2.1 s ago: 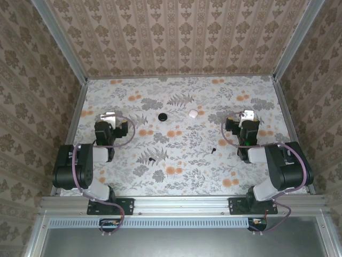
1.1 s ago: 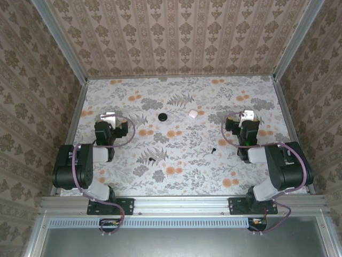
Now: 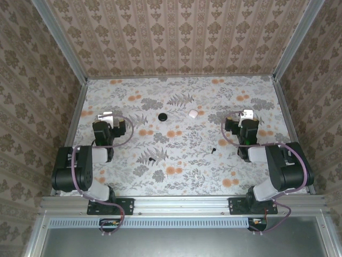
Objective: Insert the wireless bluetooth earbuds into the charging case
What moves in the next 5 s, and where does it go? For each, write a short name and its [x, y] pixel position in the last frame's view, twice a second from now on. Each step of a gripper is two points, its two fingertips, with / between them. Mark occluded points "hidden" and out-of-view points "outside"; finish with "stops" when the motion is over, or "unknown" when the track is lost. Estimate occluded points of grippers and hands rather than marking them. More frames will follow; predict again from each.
white charging case: [193, 114] hidden hidden hidden [193, 114] [193, 114] [196, 122] [189, 112] [193, 119] stops
robot's left gripper: [101, 122]/[120, 121] [86, 119]/[106, 115] [101, 131]/[119, 125] [129, 136]/[147, 135] [131, 133]/[149, 133] [133, 133]/[150, 133] [137, 131]/[153, 133] [164, 123]/[176, 130] [182, 123]/[191, 129] [190, 119]/[198, 125] [194, 121]/[198, 124]
robot's right gripper: [231, 118]/[250, 119] [227, 100]/[245, 104] [195, 120]/[210, 123] [188, 117]/[202, 120] [188, 110]/[200, 113] [190, 114]/[198, 115] [192, 121]/[199, 123] [185, 108]/[191, 112] [191, 114]/[196, 118] [193, 118]/[199, 122] [192, 117]/[198, 122]

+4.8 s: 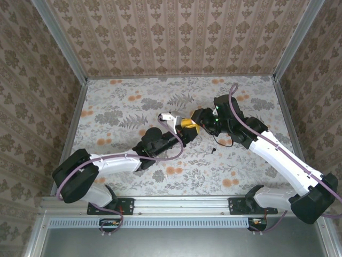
white charging case: [195, 121] [193, 120] [189, 118] [189, 118] [189, 120] [189, 121] [189, 122] hidden hidden [180, 111] [180, 111]
robot's left gripper: [193, 121]/[198, 125] [194, 121]/[196, 122] [188, 121]/[189, 122] [189, 122]/[190, 123] [184, 122]/[190, 126] [181, 126]/[186, 132] [186, 122]/[190, 128] [189, 120]/[192, 123] [185, 116]/[186, 117] [182, 116]/[182, 117] [182, 114]/[182, 115]
robot's right gripper: [193, 118]/[198, 123] [191, 115]/[198, 122] [186, 114]/[194, 124] [185, 114]/[191, 122] [186, 116]/[191, 120] [188, 116]/[193, 118] [185, 117]/[190, 120] [183, 117]/[189, 120] [185, 111]/[192, 116] [186, 102]/[189, 105] [181, 107]/[182, 109]

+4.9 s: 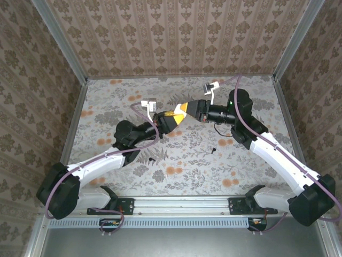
white charging case: [180, 110] [181, 112] [182, 114] [181, 117] [181, 118] [181, 120] [180, 121] [178, 123] [167, 124] [150, 129] [139, 136]
robot's left gripper: [182, 114]/[182, 115] [181, 113]/[181, 115] [167, 113]/[173, 119] [167, 120]/[172, 129] [176, 119]/[178, 125] [180, 122]/[180, 126] [179, 124]/[180, 126] [177, 128]/[177, 130] [169, 127]/[170, 129] [147, 132]/[149, 134] [138, 140]/[140, 142]
robot's right gripper: [181, 107]/[183, 109] [180, 108]/[181, 109] [184, 110]/[185, 109] [181, 116]/[182, 114] [180, 118]/[181, 116] [180, 119]/[181, 117] [178, 118]/[180, 115] [179, 112]/[182, 110] [187, 109]/[192, 108] [181, 152]/[188, 153] [164, 170]/[171, 169]

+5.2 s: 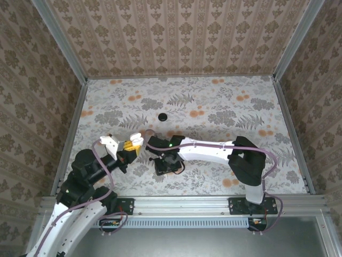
white charging case: [136, 140] [133, 140] [134, 141] [135, 142] [137, 142] [143, 139] [150, 137] [156, 138] [162, 139] [167, 140] [168, 140]
white earbud: [166, 177] [166, 177] [166, 177] [166, 177] [166, 177] hidden hidden hidden hidden [164, 137] [164, 139]
robot's left gripper: [136, 144]/[138, 145] [133, 144]/[135, 146] [133, 145]/[135, 147] [135, 147]/[137, 148] [137, 146]/[138, 148] [143, 143]/[144, 144] [150, 141]/[152, 143] [158, 141]/[159, 142] [166, 144]/[167, 146] stops
robot's right gripper: [161, 173]/[168, 171] [161, 176]/[168, 174] [161, 177]/[168, 174] [163, 177]/[169, 175] [165, 175]/[169, 174] [175, 151]/[178, 150] [180, 140]/[182, 139] [182, 134]/[183, 132] [169, 133]/[170, 132] [166, 137]/[167, 135] [166, 140]/[167, 138]

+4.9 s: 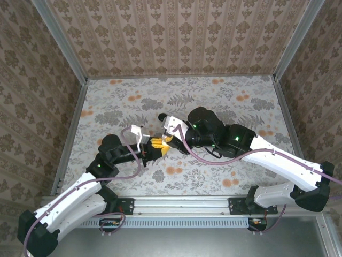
white charging case: [168, 140] [168, 141] [168, 140] [168, 140] [167, 139] [165, 137] [164, 135] [161, 135] [158, 135] [157, 130] [158, 123]
white earbud: [164, 139] [165, 142] [166, 141] [166, 141] [165, 139] [164, 138] [162, 137] [160, 136] [158, 136] [157, 131] [157, 124]
robot's left gripper: [167, 144]/[168, 146] [168, 145]/[169, 147] [168, 144]/[169, 146] [168, 144]/[169, 146] [166, 141]/[166, 144] [166, 142]/[167, 144] [163, 139]/[164, 141] [160, 140]/[161, 142] [157, 142]/[158, 143] [157, 133]/[158, 134] [158, 124]/[159, 126]
robot's right gripper: [166, 139]/[167, 137] [166, 142]/[166, 140] [164, 147]/[167, 136] [168, 132]/[173, 123] [169, 138]/[172, 134] [169, 140]/[173, 137] [189, 147]/[196, 145] [204, 171]/[211, 170] [198, 176]/[204, 175] [197, 179]/[201, 178] [189, 167]/[192, 167]

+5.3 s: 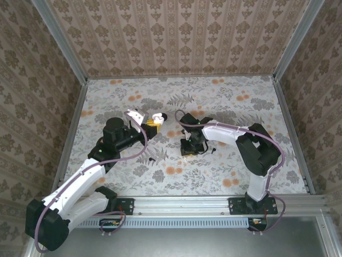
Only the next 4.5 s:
white charging case: [158, 119] [157, 119] [156, 121] [156, 122] [157, 122] [157, 121] [164, 120] [176, 114] [182, 110] [183, 108]
white earbud: [158, 120] [156, 120] [155, 122] [155, 123] [156, 123] [157, 122] [163, 120] [175, 115] [181, 110] [182, 109]
white earbud: [185, 159] [186, 159] [186, 159] [190, 157] [192, 154] [190, 145] [189, 129] [193, 114] [193, 107] [189, 107]
robot's left gripper: [157, 123]/[159, 124] [155, 123]/[157, 124] [155, 125]/[156, 127] [155, 126]/[156, 128] [156, 127]/[158, 128] [157, 125]/[158, 127] [159, 122]/[161, 123] [179, 119]/[181, 121] [182, 114]/[184, 115] [183, 113]/[185, 114]
robot's right gripper: [184, 155]/[187, 155] [181, 154]/[189, 154] [182, 159]/[188, 157] [188, 155]/[191, 154] [192, 153]/[194, 153] [190, 142]/[192, 142] [189, 125]/[191, 125] [196, 107]/[198, 107] [196, 104]/[197, 104] [192, 104]/[193, 104]

